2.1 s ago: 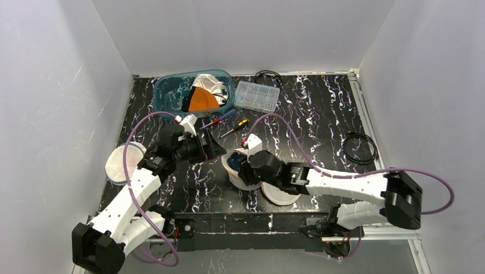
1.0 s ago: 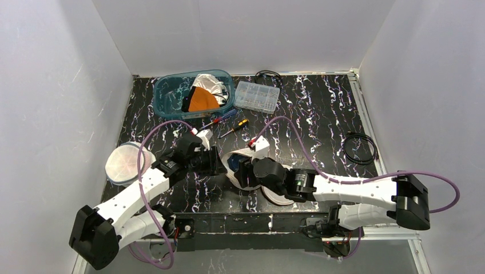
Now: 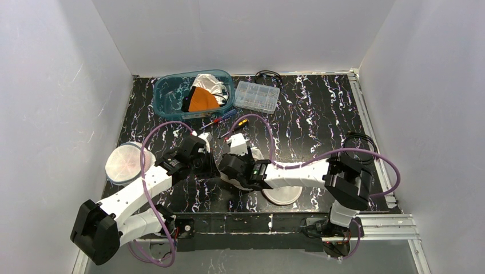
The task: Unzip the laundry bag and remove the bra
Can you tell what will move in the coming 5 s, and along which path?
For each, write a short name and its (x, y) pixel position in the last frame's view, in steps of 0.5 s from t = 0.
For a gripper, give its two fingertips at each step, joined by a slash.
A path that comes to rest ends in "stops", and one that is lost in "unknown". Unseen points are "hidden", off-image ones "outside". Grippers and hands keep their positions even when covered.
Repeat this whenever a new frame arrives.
robot's right gripper: (231, 166)/(244, 162) (232, 166)/(248, 162) (232, 167)/(250, 163) (227, 166)/(247, 161) (221, 164)/(237, 159) (231, 164)/(242, 162) (239, 161)/(245, 160) (228, 164)/(244, 161) (239, 165)/(240, 165) (238, 171)/(238, 171) (238, 178)/(238, 178)

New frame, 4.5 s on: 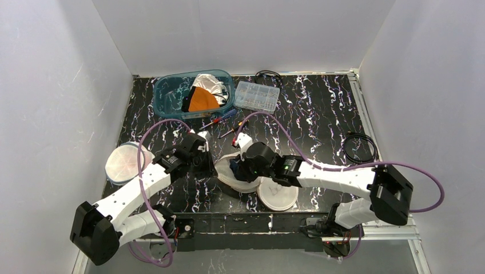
white mesh laundry bag with round lid: (257, 182) (259, 177) (262, 173) (265, 161) (266, 157) stops
navy blue bra: (241, 168) (244, 164) (247, 159) (253, 153) (254, 151) (253, 142) (254, 130) (255, 127) (247, 135) (234, 148) (230, 153)
robot's left gripper: (217, 174)/(217, 174) (224, 169)/(224, 169) (227, 166)/(228, 166) (236, 160)/(237, 160) (237, 163)/(237, 162) (230, 156)/(234, 155) (213, 147)/(233, 143) (222, 133)/(233, 125) (223, 133)/(235, 129) (214, 147)/(228, 147) (203, 136)/(221, 140)
robot's right gripper: (238, 172)/(238, 172) (238, 178)/(238, 178) (243, 165)/(243, 165) (256, 152)/(256, 152) (255, 154)/(255, 154) (253, 148)/(253, 148) (256, 137)/(256, 137) (258, 141)/(258, 141) (252, 143)/(252, 143) (237, 160)/(237, 160) (235, 164)/(235, 164)

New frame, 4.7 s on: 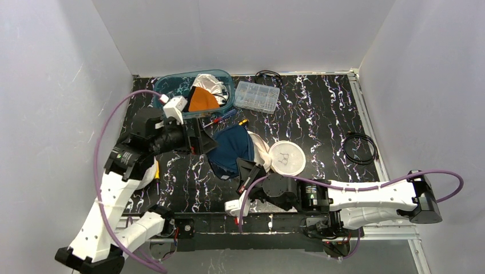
navy blue bra: (231, 151) (229, 154) (227, 157) (223, 153) (217, 138) (205, 111) (192, 77) (196, 65) (209, 81) (208, 88) (205, 93)
robot's left gripper: (199, 142)/(218, 143) (211, 140)/(227, 144) (220, 153)/(230, 154) (228, 149)/(228, 149) (221, 135)/(222, 135) (198, 106)/(199, 106) (178, 67)/(178, 66) (191, 61)/(191, 60) (209, 76)/(210, 76) (206, 88)/(207, 88) (202, 97)/(211, 94)
robot's right gripper: (236, 161)/(236, 161) (233, 168)/(233, 168) (232, 167)/(232, 167) (236, 174)/(228, 163) (191, 164)/(199, 129) (270, 106)/(289, 111) (279, 140)/(294, 143) (280, 155)/(295, 155) (280, 160)/(295, 160) stops

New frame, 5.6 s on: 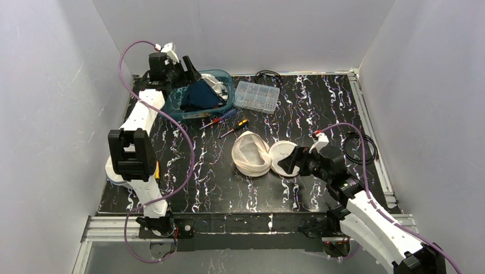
white mesh laundry bag with round lid: (268, 155) (268, 155) (268, 155) (268, 155) (268, 155) (268, 155) (268, 155) (268, 155) (266, 159) (265, 163) (264, 167)
robot's left gripper: (188, 80)/(201, 76) (198, 90)/(202, 88) (202, 98)/(203, 98) (197, 97)/(207, 93) (202, 98)/(217, 96) (225, 141)/(238, 144) (230, 153)/(234, 154) (231, 152)/(233, 152) (224, 142)/(238, 144) (226, 143)/(240, 146) (219, 149)/(233, 154)
robot's right gripper: (279, 162)/(294, 162) (279, 162)/(294, 162) (279, 162)/(294, 162) (279, 161)/(295, 161) (281, 153)/(299, 157) (291, 159)/(308, 164) (297, 164)/(314, 171) (299, 166)/(309, 170) (301, 165)/(301, 165) stops

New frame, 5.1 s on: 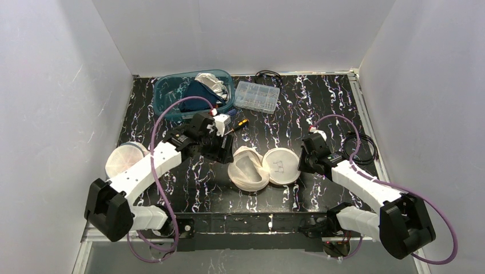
white mesh laundry bag with round lid: (264, 168) (262, 169) (264, 162) (265, 136) (261, 133) (261, 138) (254, 131) (253, 115) (248, 138) (238, 156) (234, 160)
robot's left gripper: (220, 156)/(233, 160) (227, 161)/(233, 162) (229, 162)/(229, 162) (235, 143)/(235, 143) (236, 141)/(236, 141) (229, 144)/(229, 144) (229, 133)/(230, 133) (231, 110)/(232, 110) (230, 155)/(230, 155) (233, 149)/(233, 149) (225, 154)/(225, 154)
robot's right gripper: (300, 167)/(300, 167) (299, 167)/(299, 167) (303, 148)/(303, 148) (298, 121)/(298, 121) (279, 111)/(279, 111) (287, 114)/(287, 114) (294, 108)/(294, 108) (294, 94)/(294, 94) (284, 124)/(284, 124) (287, 122)/(287, 122) (274, 167)/(288, 167)

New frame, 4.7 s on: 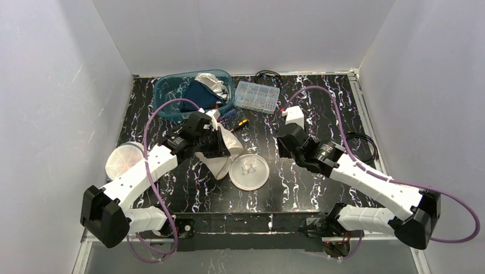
white mesh laundry bag with round lid: (234, 160) (233, 160) (238, 160) (245, 160) (260, 149) (271, 141) (277, 164) stops
robot's left gripper: (229, 154)/(230, 154) (224, 153)/(224, 153) (224, 153)/(225, 153) (230, 155)/(230, 155) (234, 164)/(234, 164) (244, 152)/(245, 152) (248, 164)/(248, 164) (245, 167)/(245, 166) (243, 168)/(243, 168) stops
robot's right gripper: (281, 145)/(294, 142) (265, 173)/(277, 176) (265, 171)/(265, 171) (283, 150)/(283, 150) (289, 131)/(289, 131) (297, 109)/(297, 109) (293, 123)/(293, 123) (297, 147)/(315, 147) (304, 166)/(316, 173) (309, 159)/(318, 165) (316, 161)/(316, 161)

